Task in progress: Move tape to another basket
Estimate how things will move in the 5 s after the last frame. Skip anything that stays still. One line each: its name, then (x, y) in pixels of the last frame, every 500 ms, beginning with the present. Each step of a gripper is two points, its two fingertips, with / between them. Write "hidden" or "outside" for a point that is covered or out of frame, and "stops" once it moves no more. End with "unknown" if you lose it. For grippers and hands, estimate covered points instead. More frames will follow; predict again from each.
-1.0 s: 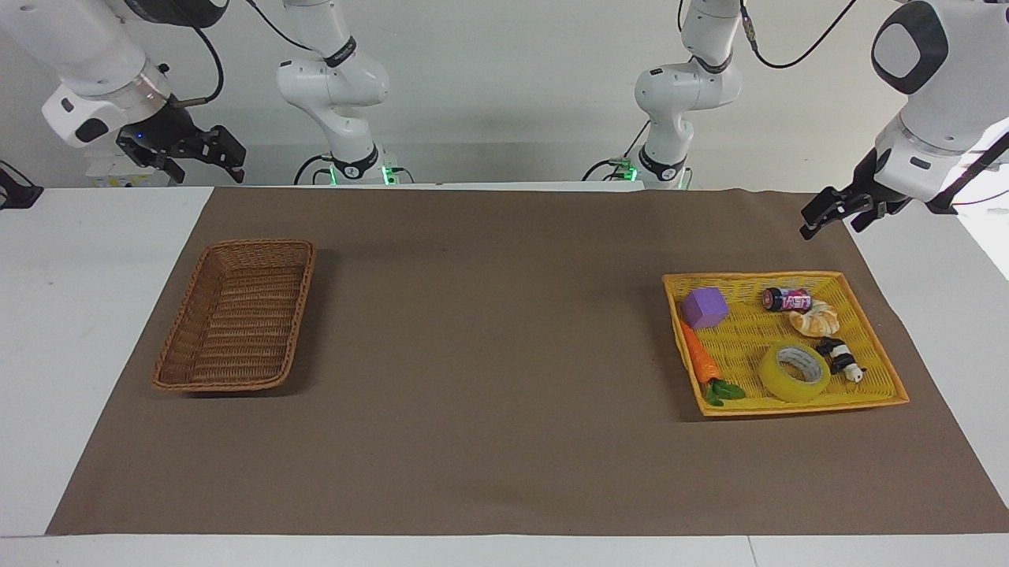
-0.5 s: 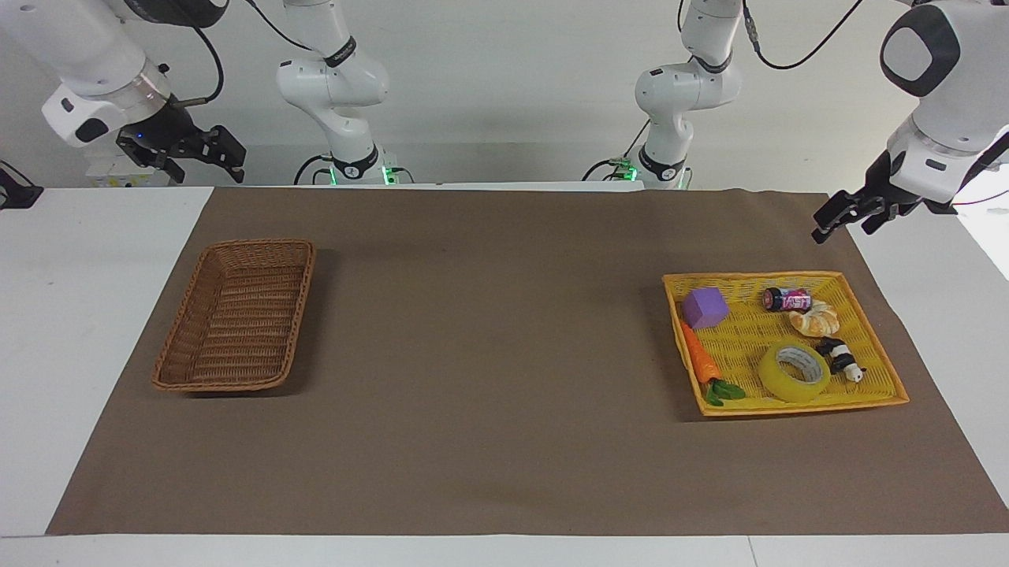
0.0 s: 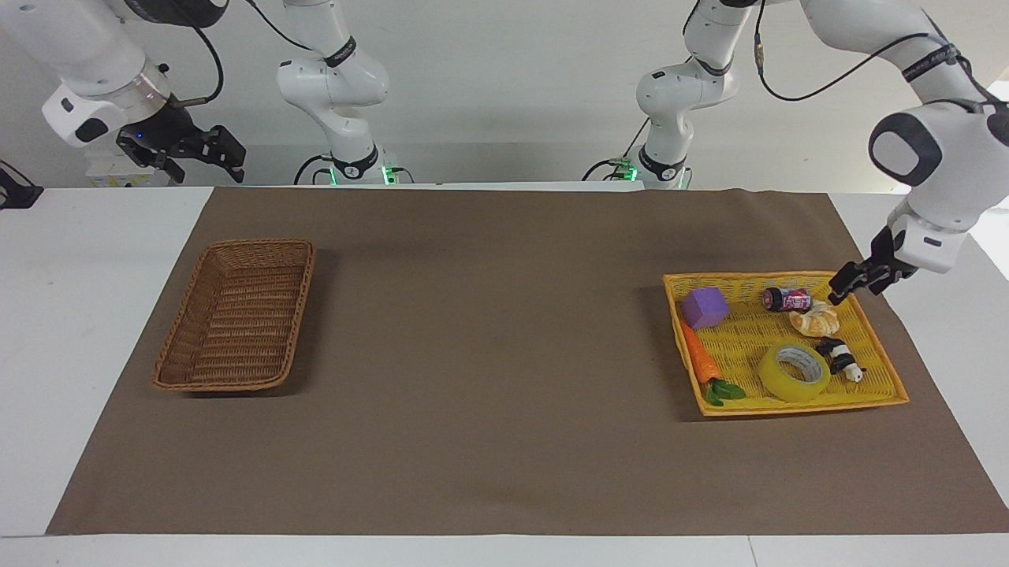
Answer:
yellow tape roll: (795, 372) (795, 372) (795, 372) (794, 371) (782, 357) (657, 336) (574, 310) stops
robot's left gripper: (836, 306)/(874, 296) (819, 358)/(848, 350) (805, 374)/(830, 368) (808, 376)/(817, 375) (793, 357)/(802, 355) (633, 333)/(643, 331) (589, 314)/(599, 313) stops
robot's right gripper: (183, 178)/(239, 178) (183, 178)/(239, 178) (183, 178)/(239, 178) (183, 178)/(239, 178) (183, 178)/(239, 178) (183, 178)/(239, 178) (185, 180)/(240, 179) (308, 246)/(344, 223) (450, 302)/(465, 291) (505, 319)/(523, 309) (533, 309)/(556, 298)

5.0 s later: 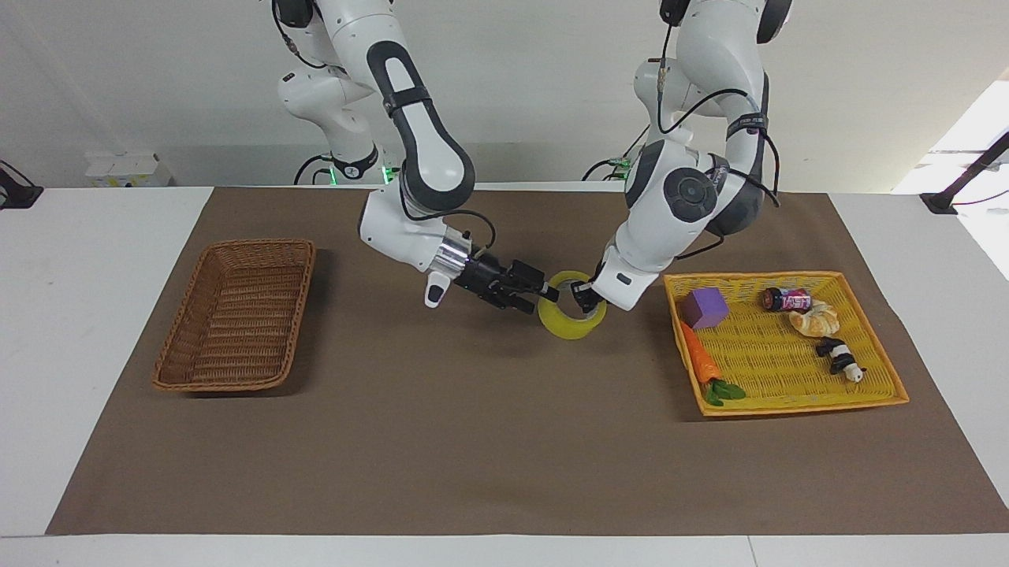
yellow tape roll: (572, 306) (572, 306) (575, 305) (570, 306) (470, 302) (297, 286) (236, 290) (250, 295) (251, 304) stops
robot's left gripper: (586, 310)/(596, 309) (587, 310)/(597, 309) (585, 304)/(610, 300) (728, 285)/(769, 272) (867, 274)/(904, 262) (873, 266)/(914, 254) (863, 223)/(914, 212) (856, 220)/(906, 210) (840, 215)/(888, 208) (812, 217)/(862, 212) (815, 217)/(865, 211)
robot's right gripper: (533, 309)/(555, 298) (541, 308)/(556, 299) (547, 305)/(561, 297) (547, 304)/(561, 297) (465, 319)/(477, 310) (237, 284)/(243, 275) (214, 301)/(220, 289) (229, 301)/(237, 289) (224, 313)/(240, 292) (181, 300)/(225, 273) (175, 213)/(232, 207)

